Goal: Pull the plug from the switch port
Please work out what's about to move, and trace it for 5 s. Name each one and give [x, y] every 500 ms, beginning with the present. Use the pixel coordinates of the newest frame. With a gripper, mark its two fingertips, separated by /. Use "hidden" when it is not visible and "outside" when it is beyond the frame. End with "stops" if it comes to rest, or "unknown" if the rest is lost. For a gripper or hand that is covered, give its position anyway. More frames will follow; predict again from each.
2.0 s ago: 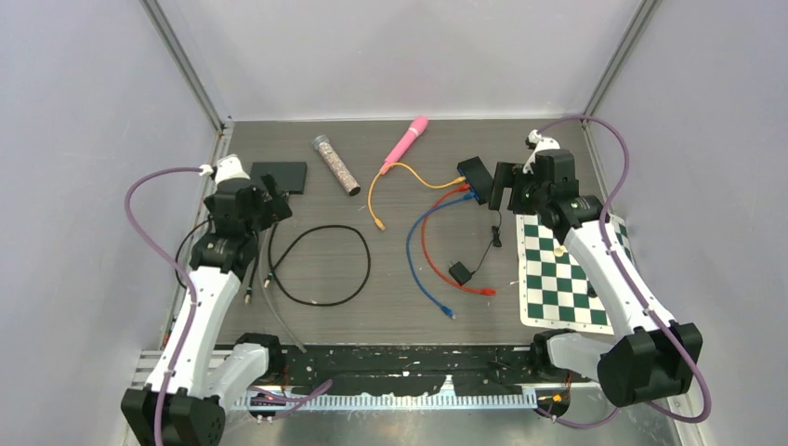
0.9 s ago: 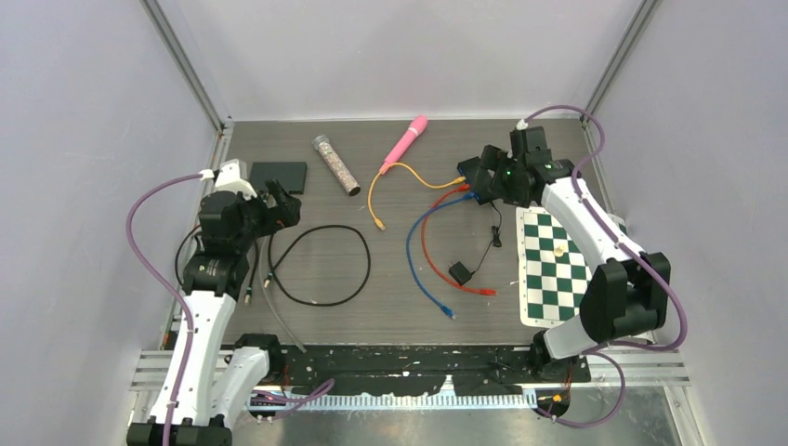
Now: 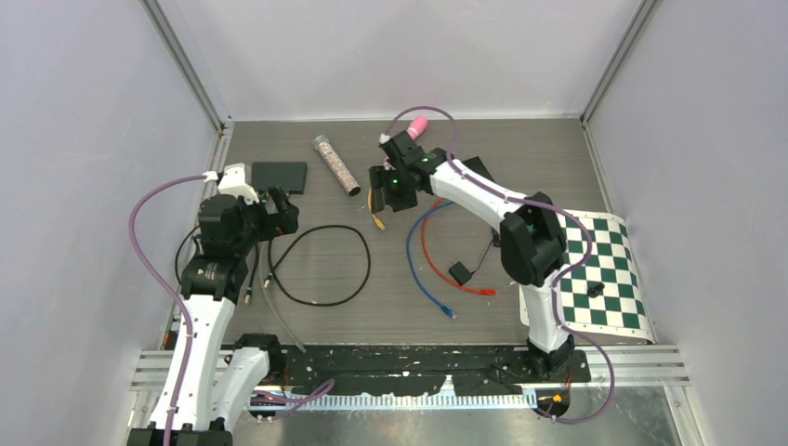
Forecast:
yellow ethernet cable: [399, 181] [399, 181] [399, 181] [400, 192] [401, 204] [400, 206] [399, 202] [399, 196] stops
robot's left gripper: [259, 214]/[296, 207] [255, 215]/[292, 207] [257, 213]/[293, 205] [255, 204]/[289, 189] [252, 221]/[284, 201] [262, 221]/[296, 207] [258, 203]/[293, 191] [263, 213]/[297, 204] [267, 213]/[301, 205] stops
robot's right gripper: [375, 211]/[395, 209] [372, 220]/[386, 216] [375, 221]/[379, 220] [380, 234]/[382, 233] [385, 245]/[387, 244] [388, 264]/[390, 263] [376, 256]/[390, 252] [368, 214]/[389, 212] [364, 214]/[381, 212] [380, 217]/[382, 216] [395, 234]/[395, 234]

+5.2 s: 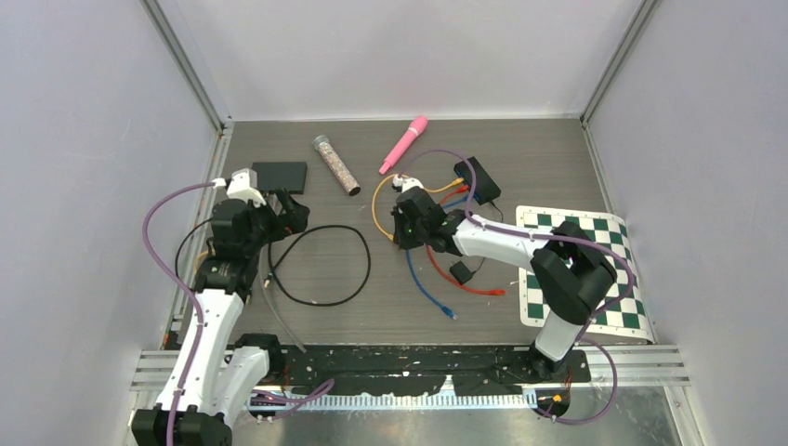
black network switch: [478, 180] [478, 180] [478, 180] [478, 180] [478, 180] [471, 183] [463, 187] [462, 188] [462, 190] [462, 191] [457, 199]
yellow ethernet cable: [399, 195] [399, 195] [399, 195] [399, 197] [399, 199] [401, 221] [402, 244] [399, 239] [394, 232] [394, 232] [392, 241]
red ethernet cable: [442, 249] [442, 249] [442, 249] [442, 249] [442, 249] [452, 258] [462, 268] [464, 270] stops
blue ethernet cable: [421, 249] [421, 249] [421, 249] [421, 249] [421, 249] [425, 262] [428, 276] [428, 278] [428, 278] [428, 278] [431, 286]
robot's right gripper: [396, 240]/[397, 240] [400, 269]/[404, 267] [372, 212]/[384, 208] [370, 221]/[382, 216] [377, 231]/[378, 231] [388, 268]/[388, 268] [392, 293]/[393, 292] [379, 273]/[402, 259] [428, 213]/[462, 213] [436, 207]/[464, 214] [427, 203]/[453, 208]

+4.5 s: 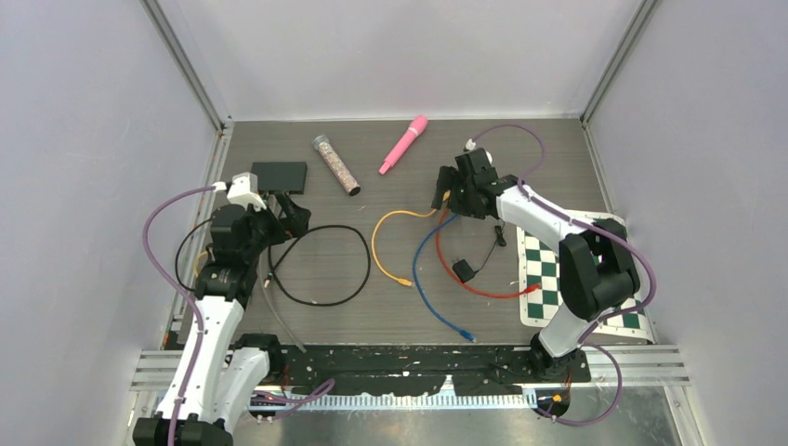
black network switch: [462, 191] [457, 200] [451, 208] [450, 207] [450, 203] [449, 202] [449, 202] [449, 202] [447, 204] [442, 207] [432, 212]
yellow ethernet cable: [394, 232] [392, 242] [389, 253] [389, 256] [389, 258] [389, 259] [389, 259] [389, 259] [387, 259] [383, 261] [376, 267]
red ethernet cable: [465, 271] [468, 275] [470, 279] [473, 280] [475, 281] [477, 281] [478, 281] [477, 281] [476, 281] [474, 282] [470, 285]
blue ethernet cable: [428, 278] [431, 287] [434, 296] [435, 297] [436, 298] [436, 298] [436, 298] [435, 298] [433, 299] [430, 301] [426, 307]
robot's left gripper: [275, 218]/[308, 210] [283, 216]/[314, 210] [284, 216]/[315, 210] [289, 216]/[318, 209] [294, 216]/[322, 209] [295, 216]/[324, 210] [341, 181]/[367, 179] [392, 158]/[414, 158] [406, 170]/[428, 168] [405, 189]/[426, 185] [403, 203]/[421, 199]
robot's right gripper: [435, 205]/[464, 212] [426, 204]/[452, 209] [420, 231]/[434, 229] [423, 244]/[435, 240] [422, 226]/[444, 222] [428, 209]/[453, 208] [464, 175]/[488, 182] [462, 183]/[480, 193] [455, 187]/[472, 197] [432, 198]/[449, 203] [449, 190]/[466, 197]

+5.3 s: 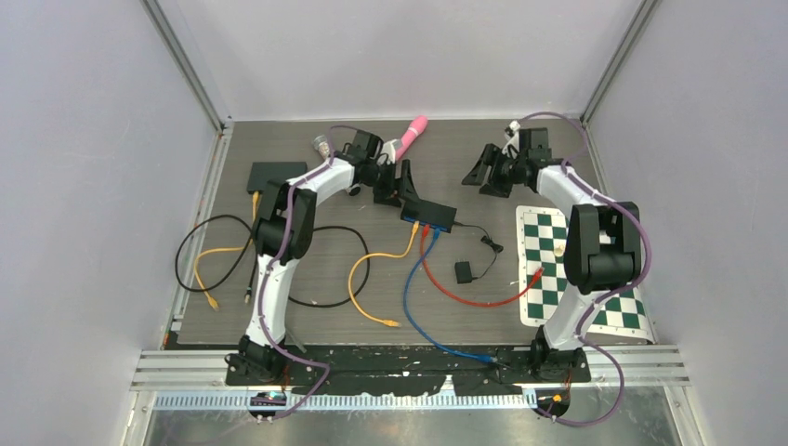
robot's left gripper: [403, 205]/[420, 202] [403, 213]/[418, 211] [393, 230]/[409, 229] [386, 212]/[413, 213] [377, 196]/[406, 199] [352, 198]/[383, 208] [389, 169]/[407, 198] [416, 188]/[419, 222] [407, 192]/[407, 224] [404, 197]/[404, 229] [409, 199]/[408, 230]
robot's right gripper: [463, 184]/[478, 192] [437, 213]/[452, 220] [428, 215]/[443, 220] [436, 193]/[462, 198] [454, 197]/[480, 209] [455, 209]/[480, 221] [448, 220]/[469, 229] [459, 223]/[479, 233] [459, 225]/[480, 236] [457, 228]/[478, 240] [455, 231]/[476, 243]

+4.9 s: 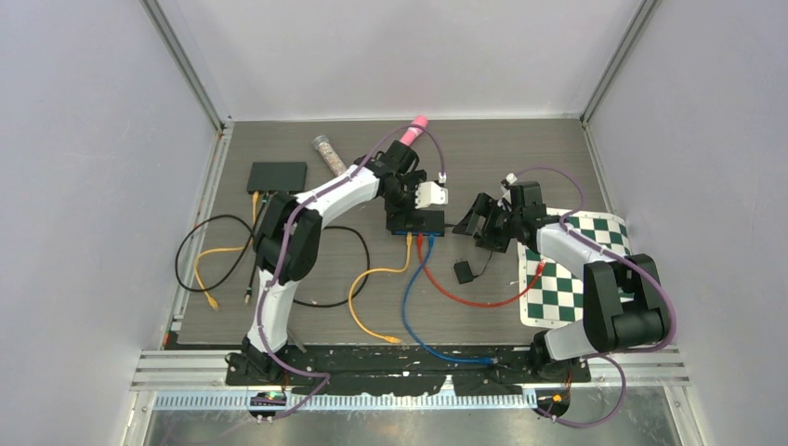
black network switch: [417, 222] [417, 222] [417, 222] [417, 223] [417, 223] [417, 226] [414, 236] [416, 241] stops
yellow ethernet cable: [373, 285] [373, 285] [373, 285] [373, 285] [373, 285] [373, 288] [378, 301] [385, 309] stops
red ethernet cable: [470, 288] [470, 288] [470, 288] [470, 288] [471, 288] [473, 290] [481, 292] stops
robot's left gripper: [408, 199]/[407, 230] [409, 198]/[408, 229] [409, 198]/[408, 230] [404, 205]/[402, 236] [405, 209]/[404, 237] [403, 216]/[404, 236] [395, 233]/[402, 252] [396, 236]/[404, 255] stops
robot's right gripper: [455, 231]/[476, 243] [455, 232]/[476, 245] [455, 233]/[475, 245] [454, 233]/[474, 246] [453, 234]/[473, 247] [453, 233]/[473, 246] [452, 227]/[466, 238] [446, 231]/[457, 241] [443, 225]/[448, 233] stops

